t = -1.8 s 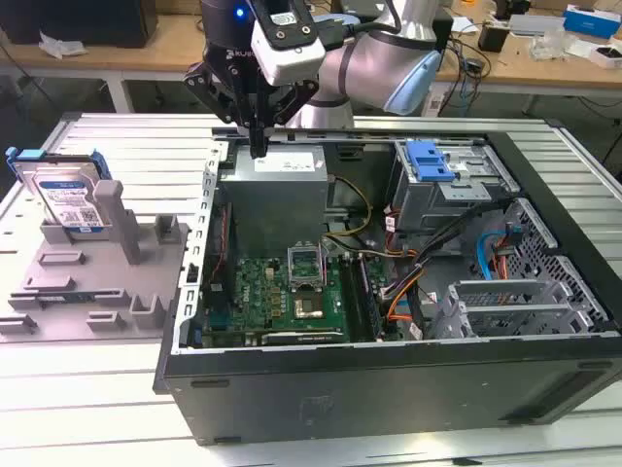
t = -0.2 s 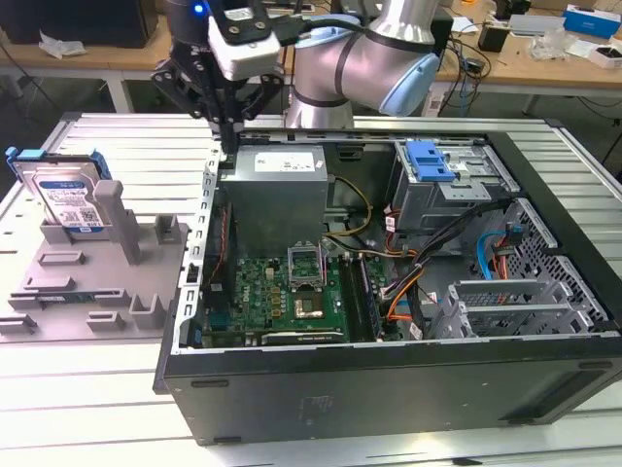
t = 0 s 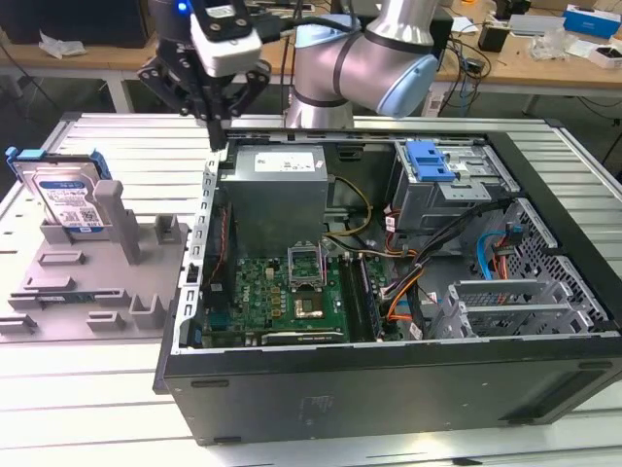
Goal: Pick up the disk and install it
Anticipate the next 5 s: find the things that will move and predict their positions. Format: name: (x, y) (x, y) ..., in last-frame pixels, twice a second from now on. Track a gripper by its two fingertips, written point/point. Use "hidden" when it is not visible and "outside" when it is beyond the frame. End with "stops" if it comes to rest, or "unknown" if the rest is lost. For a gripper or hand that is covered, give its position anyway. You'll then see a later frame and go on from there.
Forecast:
gripper: (215, 145)/(214, 145) (187, 141)/(187, 141) (168, 139)/(168, 139) (137, 138)/(137, 138) (117, 138)/(117, 138) (92, 133)/(92, 133) (77, 130)/(77, 130) stops

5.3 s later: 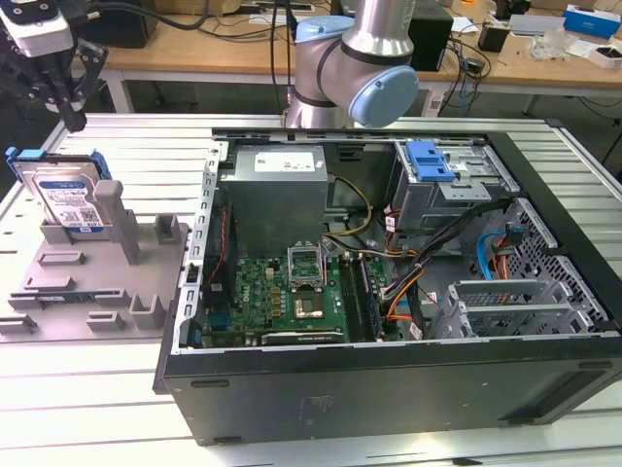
gripper: (75, 130)/(74, 130) (74, 130)/(74, 130) (79, 129)/(67, 131) (89, 124)/(55, 133) (89, 124)/(56, 134) (88, 123)/(56, 135) (86, 123)/(56, 136) (84, 123)/(56, 137) (82, 124)/(56, 139) (82, 125)/(57, 140) (83, 126)/(61, 142)

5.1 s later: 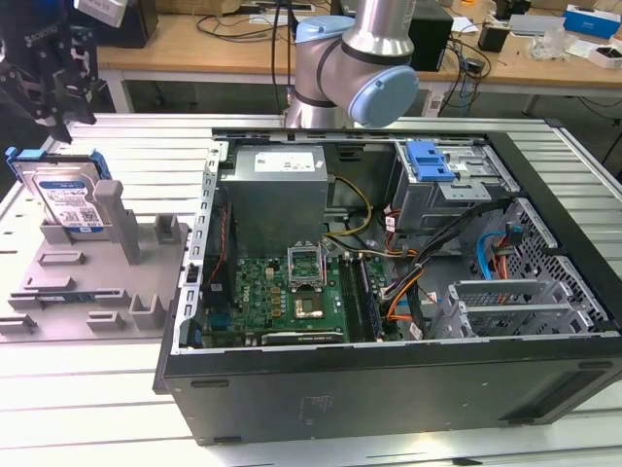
gripper: (83, 126)/(61, 142) (84, 126)/(64, 143) (83, 127)/(66, 144) (81, 128)/(68, 145) (81, 128)/(68, 145) (80, 129)/(68, 146) (81, 128)/(69, 145) (79, 127)/(67, 143) (74, 125)/(63, 141) (50, 125)/(37, 141) (39, 126)/(25, 142)

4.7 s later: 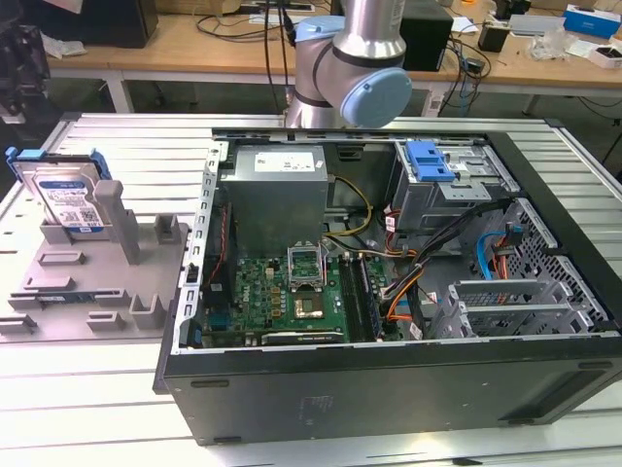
gripper: (44, 125)/(30, 142) (37, 126)/(23, 143) (34, 128)/(20, 145) (35, 132)/(21, 148) (33, 133)/(19, 150) (33, 135)/(19, 152) (34, 138)/(20, 155) (35, 141)/(22, 158) (36, 144)/(23, 160) stops

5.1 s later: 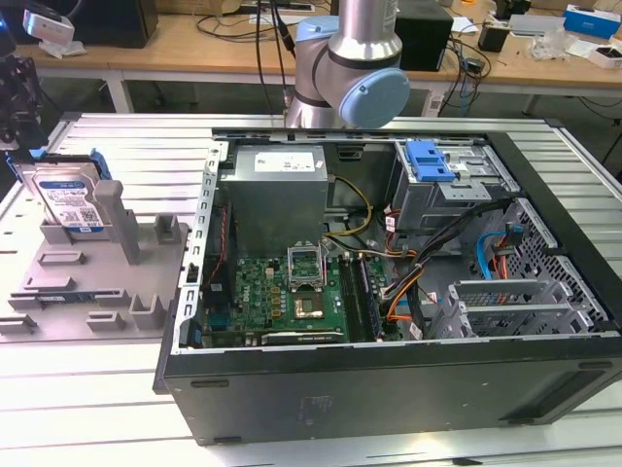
gripper: (37, 149)/(23, 166) (37, 151)/(24, 168) (38, 152)/(25, 169) (40, 154)/(27, 171) (41, 157)/(28, 174) (42, 159)/(30, 176) (43, 161)/(31, 178) (44, 163)/(32, 180) stops

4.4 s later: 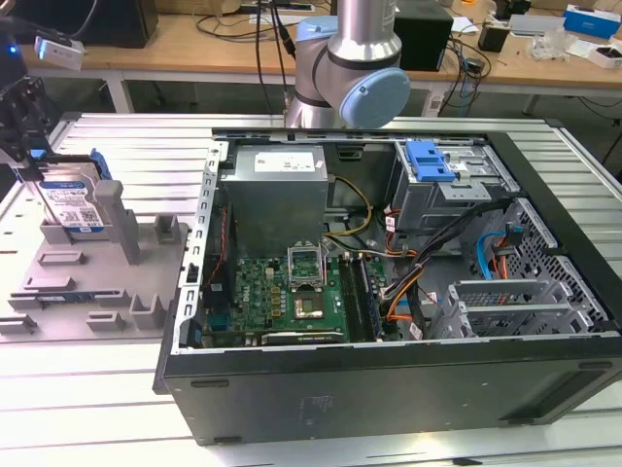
hard disk in blue caddy: (66, 195) (66, 195) (66, 195) (66, 195) (66, 195) (66, 195) (66, 195) (66, 195) (65, 192) (63, 188) (61, 183)

